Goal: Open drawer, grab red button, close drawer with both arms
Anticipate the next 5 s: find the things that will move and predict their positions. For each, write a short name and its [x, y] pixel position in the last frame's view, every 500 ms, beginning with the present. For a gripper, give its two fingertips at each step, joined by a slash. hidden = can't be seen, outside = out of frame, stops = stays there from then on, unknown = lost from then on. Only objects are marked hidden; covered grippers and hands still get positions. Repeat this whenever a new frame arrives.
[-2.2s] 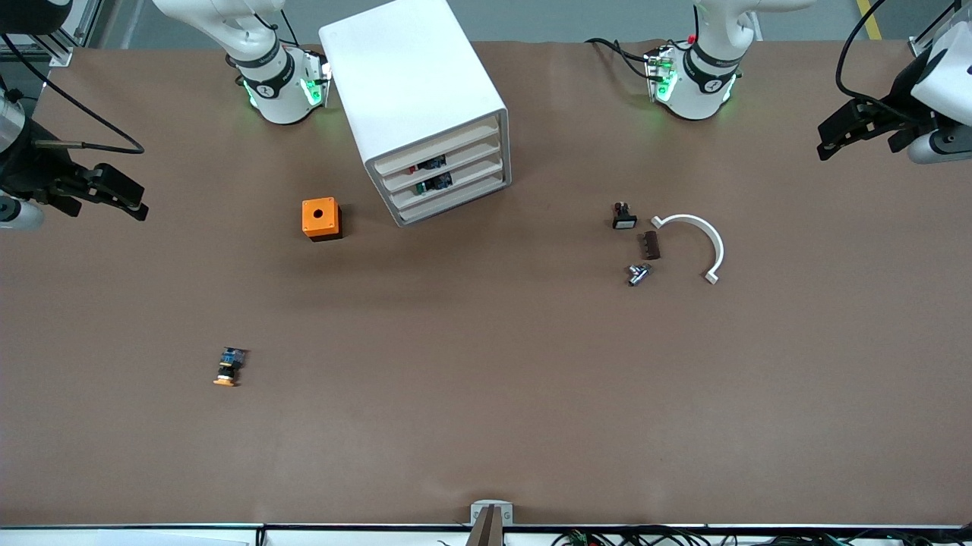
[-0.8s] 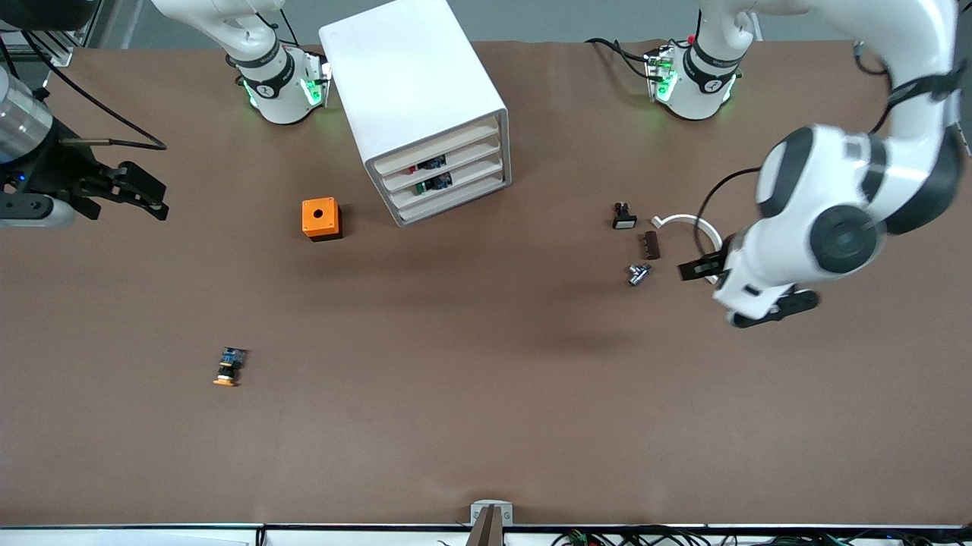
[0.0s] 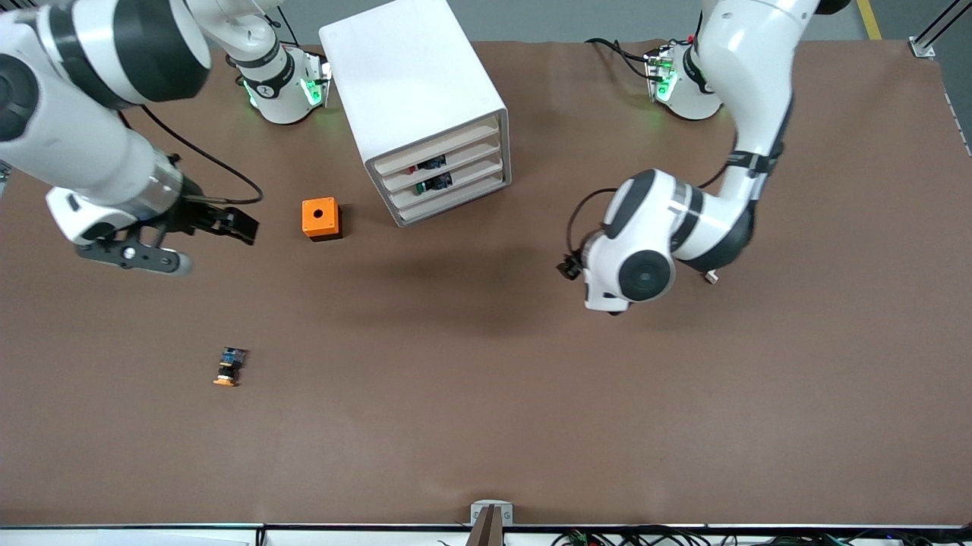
red push button: [428, 164] [428, 164] [428, 164] [428, 164] [428, 164] [428, 164] [442, 189] [452, 209] stops
white drawer: [425, 130] [425, 130] [425, 130] [425, 130] [425, 130] [425, 130] [439, 156] [449, 177] stops
robot's left gripper: [567, 255]/[599, 225] [509, 224]/[520, 184] [485, 206]/[488, 168] [466, 185]/[461, 161] [462, 169]/[457, 154] [460, 160]/[458, 155] [474, 186]/[472, 182] [488, 210]/[487, 206] [502, 237]/[498, 215] [567, 281]/[560, 245] [623, 307]/[623, 263]
robot's right gripper: [198, 230]/[252, 239] [257, 250]/[303, 266] [304, 260]/[343, 284] [326, 258]/[360, 288] [346, 262]/[376, 296] [369, 260]/[397, 296] [392, 255]/[417, 293] [414, 244]/[439, 281] [429, 231]/[455, 267] [438, 216]/[463, 250] [440, 194]/[465, 227]

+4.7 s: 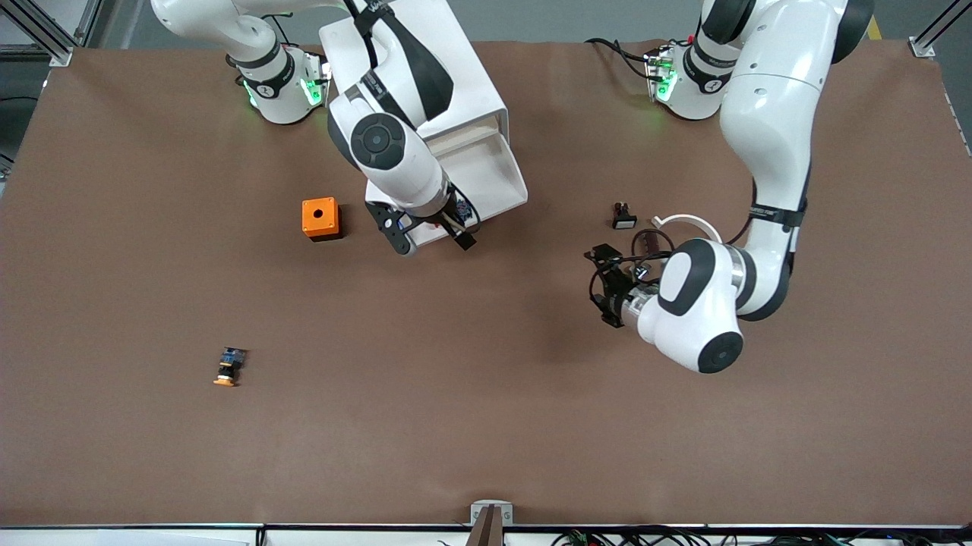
red push button: [454, 212] [454, 212] [453, 214] [446, 218] [388, 256] [330, 295] [289, 329] [275, 358] [262, 385] [270, 385] [271, 385]
white drawer: [451, 181] [451, 181] [451, 181] [451, 181] [451, 181] [451, 181] [447, 172] [436, 151] [425, 130] stops
robot's left gripper: [594, 293]/[588, 254] [637, 313]/[642, 266] [653, 312]/[675, 268] [635, 303]/[667, 267] [584, 287]/[626, 266] [513, 259]/[555, 247] [470, 237]/[510, 223] [456, 210]/[493, 194] [441, 184]/[477, 168] [447, 195]/[482, 175] [513, 273]/[546, 242]
robot's right gripper: [442, 205]/[467, 239] [439, 192]/[464, 224] [446, 192]/[469, 221] [453, 203]/[463, 216] [433, 212]/[445, 225] [349, 266]/[366, 274] [273, 325]/[290, 328] [256, 357]/[274, 360] [257, 372]/[274, 374] [256, 377]/[279, 379] [216, 380]/[258, 382]

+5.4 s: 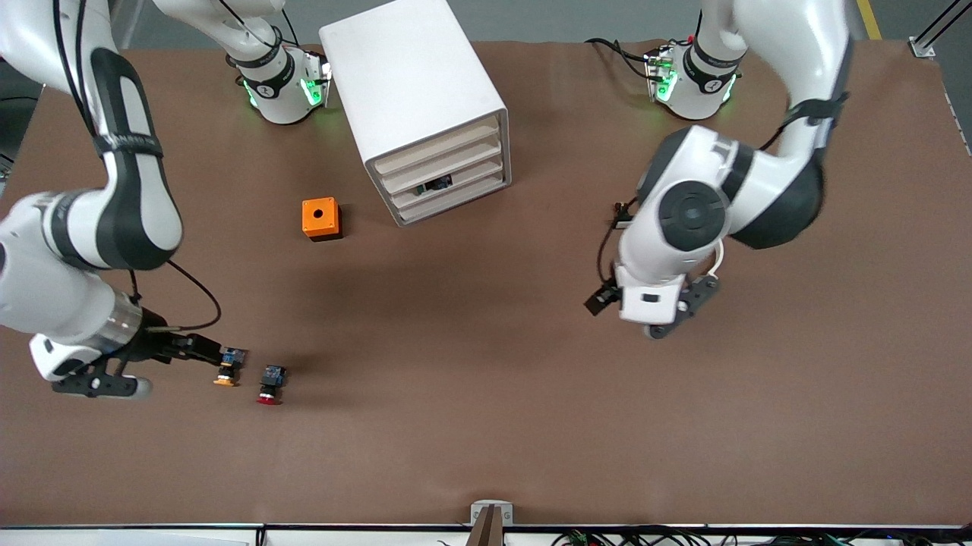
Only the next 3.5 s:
robot's left gripper: [598, 302]/[635, 270] [733, 292]/[784, 269] [783, 266]/[838, 246] [836, 227]/[898, 213] [853, 182]/[916, 170] stops
robot's right gripper: [171, 359]/[218, 361] [112, 290]/[164, 292] [78, 226]/[134, 229] [77, 221]/[134, 225] stops

